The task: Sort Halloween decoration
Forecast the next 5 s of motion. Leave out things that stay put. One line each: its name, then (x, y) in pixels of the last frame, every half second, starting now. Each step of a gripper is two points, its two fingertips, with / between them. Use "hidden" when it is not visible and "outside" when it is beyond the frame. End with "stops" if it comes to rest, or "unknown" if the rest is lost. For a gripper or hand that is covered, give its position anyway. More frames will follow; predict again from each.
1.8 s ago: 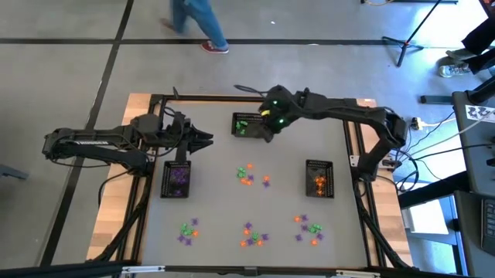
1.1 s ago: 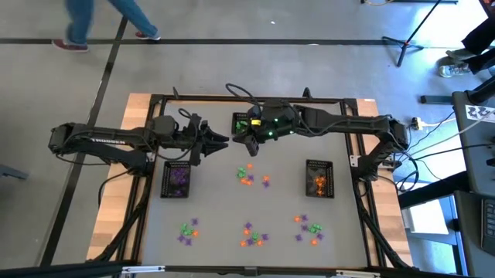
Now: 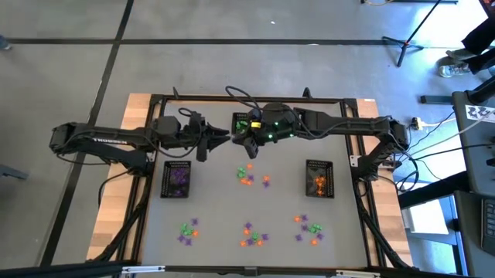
purple toy spider: (232, 141) (231, 142) (231, 143) (231, 149) (231, 151) (231, 152) stops
robot's left gripper: (230, 134)/(230, 139) (234, 141)/(234, 146) (234, 140)/(234, 145) (233, 148)/(233, 149) (233, 150)/(233, 151) (233, 150)/(233, 152) (233, 152)/(232, 154) (232, 154)/(232, 156) stops
robot's right gripper: (234, 141)/(234, 141) (234, 142)/(234, 142) (233, 142)/(233, 142) (230, 149)/(231, 148) (232, 152)/(233, 152) stops

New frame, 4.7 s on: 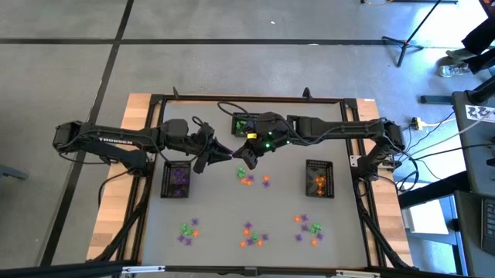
purple toy spider: (232, 155) (232, 155) (233, 155) (231, 160) (230, 165) (198, 175) (181, 180) (181, 181) hidden hidden (180, 181)
robot's left gripper: (232, 154)/(231, 158) (232, 154)/(231, 158) (232, 154)/(232, 157) (232, 155)/(232, 155) (229, 163)/(229, 163) (200, 171)/(200, 171) (175, 172)/(175, 172) (174, 175)/(178, 177) (206, 143)/(207, 145) (202, 202)/(204, 206) (180, 225)/(183, 230)
robot's right gripper: (234, 156)/(234, 155) (234, 156)/(234, 155) (234, 156)/(234, 156) (234, 157)/(234, 156) (233, 159)/(237, 153) (232, 156)/(237, 150) (235, 157)/(238, 150) (261, 163)/(264, 154) (266, 165)/(268, 155) stops

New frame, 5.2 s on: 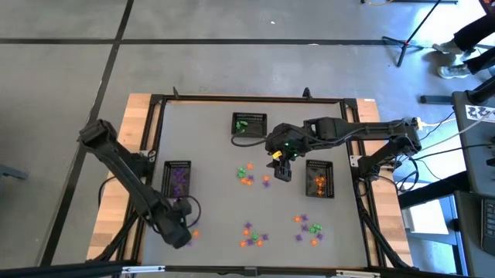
green toy decoration: hidden hidden hidden hidden (244, 120) (252, 126) (249, 130) stops
robot's left gripper: (178, 227)/(181, 232) (180, 225)/(184, 229) (181, 226)/(182, 227) (209, 199)/(209, 199) (243, 119)/(244, 120) (248, 119)/(250, 120) (244, 114)/(247, 117) (203, 195)/(204, 201) (188, 226)/(189, 234) (189, 230)/(190, 237) (187, 231)/(189, 237)
robot's right gripper: (267, 166)/(269, 155) (270, 167)/(271, 156) (271, 167)/(272, 156) (271, 165)/(272, 153) (289, 144)/(291, 133) (293, 143)/(296, 133) (292, 146)/(295, 135) (288, 146)/(290, 135) (286, 150)/(288, 138) stops

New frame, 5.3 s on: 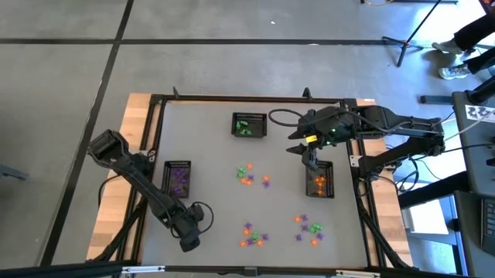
robot's left gripper: (190, 232)/(191, 233) (230, 181)/(231, 182) (254, 110)/(254, 110) (252, 112)/(256, 113) (247, 99)/(247, 102) (220, 103)/(218, 109) (228, 110)/(228, 116) (243, 116)/(243, 122) stops
robot's right gripper: (287, 150)/(289, 139) (286, 150)/(287, 138) (285, 149)/(288, 137) (293, 150)/(296, 139) (291, 150)/(293, 139) (269, 170)/(271, 160) (266, 175)/(270, 167) (266, 177)/(270, 169) (266, 178)/(269, 170) (267, 176)/(268, 173) (270, 175)/(270, 175)

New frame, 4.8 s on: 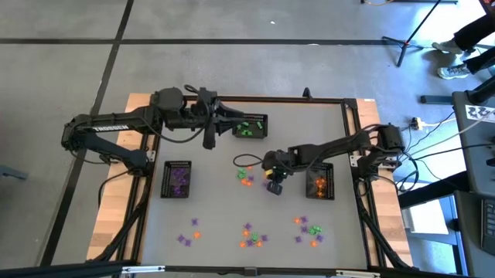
orange toy pumpkin: (268, 177) hidden hidden (321, 181) stops
purple toy spider: (304, 229) (304, 229) (304, 229) (304, 229) (304, 229) (304, 229) (301, 229) (289, 229) stops
robot's left gripper: (243, 115)/(243, 121) (243, 118)/(243, 124) (242, 119)/(242, 124) (242, 118)/(242, 123) (241, 117)/(242, 123) (239, 123)/(240, 129) (239, 131)/(239, 136) (239, 133)/(239, 139) (239, 133)/(240, 138) (225, 123)/(223, 129) (190, 117)/(190, 121)
robot's right gripper: (268, 178)/(268, 177) (287, 172)/(287, 172) (332, 170)/(332, 170) (329, 181)/(331, 176) (320, 192)/(321, 186) (323, 225)/(322, 218) (316, 234)/(317, 227) (316, 230)/(316, 230) (308, 231)/(308, 229) (270, 181)/(271, 179) (255, 118)/(255, 117)

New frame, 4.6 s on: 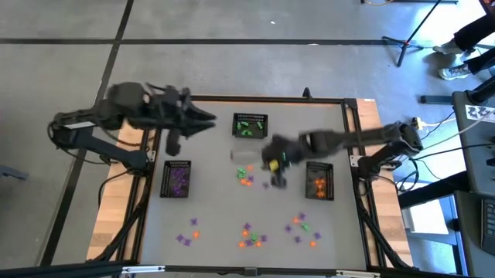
robot's left gripper: (214, 118)/(213, 124) (191, 119)/(191, 123) (197, 127)/(198, 131) (197, 123)/(198, 127) (198, 124)/(198, 128) (198, 125)/(199, 129) (202, 128)/(203, 132) (204, 129)/(205, 132) stops
robot's right gripper: (262, 168)/(263, 166) (255, 119)/(256, 117) (255, 125)/(259, 120) (285, 160)/(287, 152) (311, 227)/(312, 219) (306, 230)/(309, 222) (308, 228)/(309, 224) (309, 234)/(309, 234) (303, 227)/(304, 219) (301, 228)/(302, 221) (299, 227)/(299, 219)

